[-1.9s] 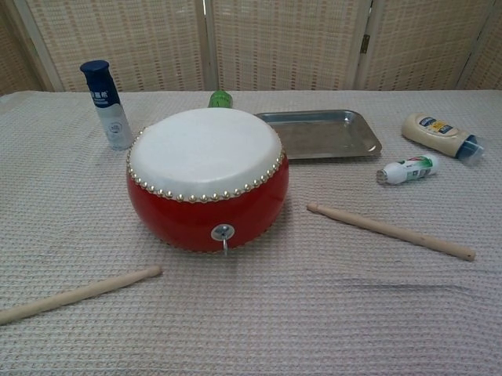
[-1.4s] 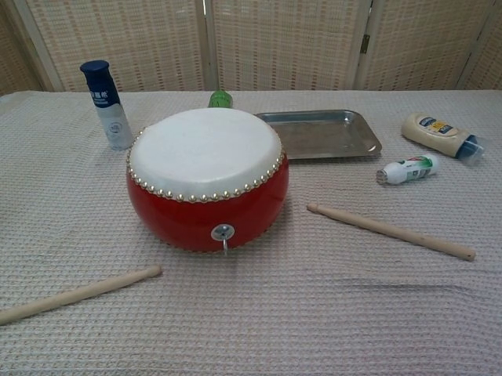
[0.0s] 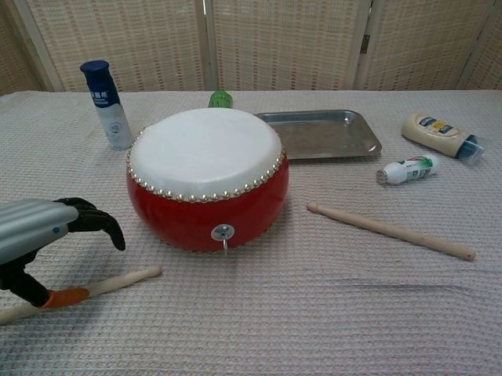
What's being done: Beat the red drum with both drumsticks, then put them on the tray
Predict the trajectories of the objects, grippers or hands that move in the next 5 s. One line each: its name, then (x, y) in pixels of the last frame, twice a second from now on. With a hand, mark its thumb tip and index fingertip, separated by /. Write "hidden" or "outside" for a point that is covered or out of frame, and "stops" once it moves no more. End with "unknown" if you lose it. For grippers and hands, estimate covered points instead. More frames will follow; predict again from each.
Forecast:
wooden drumstick: (77, 295) (77, 295) (77, 295) (72, 285) (54, 244) (26, 179) (15, 175) (9, 191) (8, 203) (7, 219) (6, 226)
left robot hand: (87, 294)/(122, 249) (98, 301)/(120, 264) (103, 299)/(116, 275) (100, 289)/(109, 272) (74, 242)/(79, 224) (24, 159)/(21, 140) (0, 134)/(2, 120) (0, 139)/(6, 122) (0, 147)/(3, 138) (9, 157)/(6, 157) (31, 175)/(15, 175)

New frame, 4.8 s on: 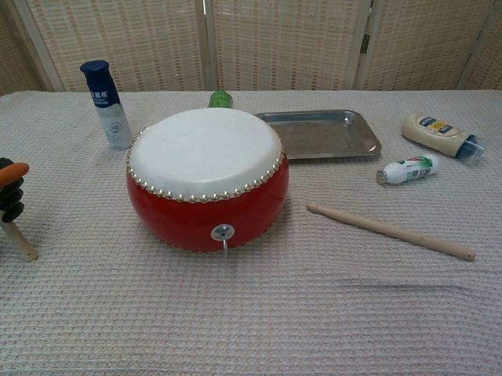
wooden drumstick: (6, 223) (6, 232) (8, 240) (8, 254) hidden hidden hidden hidden hidden hidden hidden
wooden drumstick: (391, 230) (391, 230) (391, 230) (391, 230) (391, 230) (391, 230) (391, 230) (390, 230) (390, 230) (379, 193) (417, 149)
left robot hand: (27, 167)/(12, 166) (39, 193)/(22, 192) (45, 206)/(24, 205) (48, 213)/(26, 213) (31, 202)/(16, 208) outside outside outside outside outside outside
right robot hand: outside outside outside outside outside outside (392, 225)/(379, 193) (364, 230)/(353, 207) (351, 230)/(342, 215) (358, 197)/(351, 183) (398, 118)/(387, 114)

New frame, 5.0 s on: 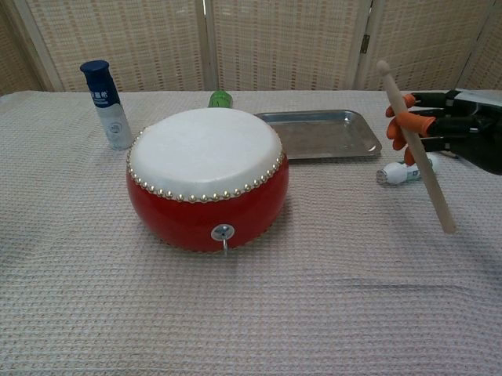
wooden drumstick: hidden hidden hidden hidden hidden hidden hidden hidden (6, 114) (33, 85) (76, 95)
wooden drumstick: (417, 149) (438, 158) (440, 157) (464, 169) (471, 172) (467, 165) (438, 166) (415, 166) (400, 138) (331, 93) (292, 121)
left robot hand: outside outside outside outside outside outside outside outside (5, 143)/(0, 133) (42, 105)/(31, 100) (74, 111)/(63, 107)
right robot hand: (398, 118)/(387, 114) (433, 126)/(421, 121) (441, 110)/(427, 116) (475, 119)/(448, 127) (465, 140)/(443, 152) (437, 170)/(428, 181) (400, 201)/(411, 195) (389, 200)/(402, 195) (391, 175)/(402, 166) (340, 123)/(345, 114) (310, 139)/(312, 130)

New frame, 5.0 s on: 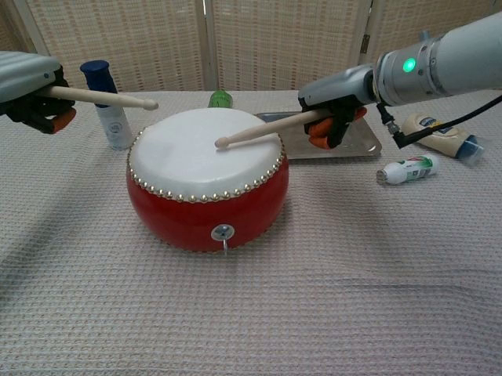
wooden drumstick: (76, 95) (108, 126) (81, 85) (99, 125) (104, 130) (88, 86) (93, 107) (91, 111) (82, 93) (58, 82) (42, 83)
wooden drumstick: (292, 121) (300, 93) (308, 117) (301, 79) (301, 62) (302, 103) (303, 83) (299, 86) (304, 97) (315, 82) (326, 89)
left robot hand: (74, 111)/(63, 107) (95, 134)/(82, 132) (72, 98)/(58, 96) (87, 133)/(73, 130) (92, 138)/(80, 135) (76, 99)/(64, 96) (83, 118)/(70, 115) (82, 121)/(70, 119) (67, 99)/(53, 97) (41, 88)/(27, 86) (24, 89)/(11, 87)
right robot hand: (310, 139)/(312, 130) (314, 110)/(318, 100) (324, 132)/(326, 123) (316, 94)/(320, 85) (314, 79)/(317, 70) (318, 117)/(320, 109) (318, 95)/(321, 88) (311, 98)/(314, 90) (316, 108)/(320, 101) (326, 96)/(329, 89) (339, 104)/(340, 94)

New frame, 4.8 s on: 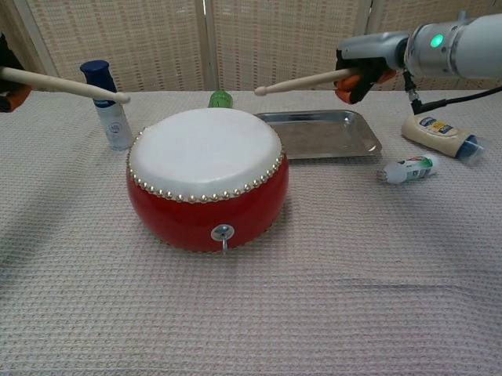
wooden drumstick: (45, 81) (38, 86) (33, 87) (53, 81) (81, 77) (125, 75) (150, 76) (171, 81) (184, 84) (189, 80) (193, 70)
wooden drumstick: (325, 78) (327, 105) (322, 128) (322, 137) (324, 146) stops
left robot hand: (30, 88)/(16, 85) (16, 92)/(3, 89) (11, 93)/(0, 89) (35, 87)/(21, 83) (65, 81)/(50, 77) (104, 79)/(90, 76) (130, 81)/(116, 78) (147, 84)/(133, 81) (157, 87)/(143, 84) (158, 95)/(143, 92) (152, 109)/(159, 64)
right robot hand: (336, 92)/(339, 84) (342, 123)/(343, 109) (332, 146)/(325, 122) (333, 127)/(319, 97) (331, 110)/(307, 72) (302, 101)/(271, 56) (246, 109)/(224, 65) (206, 117)/(195, 78) (189, 110)/(185, 78) (183, 91)/(184, 72) (194, 81)/(196, 63)

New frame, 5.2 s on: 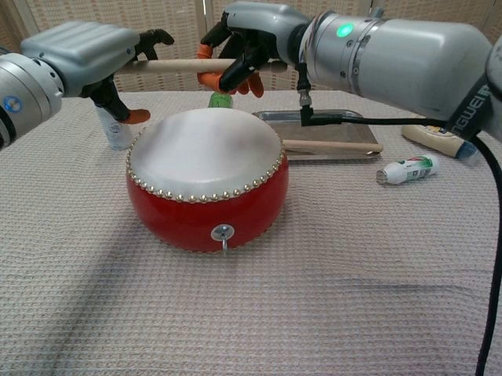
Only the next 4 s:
wooden drumstick: (196, 66) (246, 45) (300, 60) (336, 104) (333, 134) (330, 148) stops
wooden drumstick: (325, 146) (324, 145) (324, 144) (324, 144) (324, 144) (323, 141) (320, 131) (320, 132) (323, 141)
left robot hand: (149, 114)/(173, 42) (113, 110)/(133, 38) (77, 111)/(95, 38) (63, 111)/(79, 37) (56, 117)/(71, 44) (54, 117)/(70, 45) (37, 107)/(51, 33) outside outside
right robot hand: (200, 78)/(202, 60) (251, 58)/(252, 40) (305, 68)/(304, 52) (344, 108)/(343, 97) (337, 139)/(334, 129) (345, 146)/(333, 128) (360, 118)/(343, 97) (470, 55)/(466, 26) outside

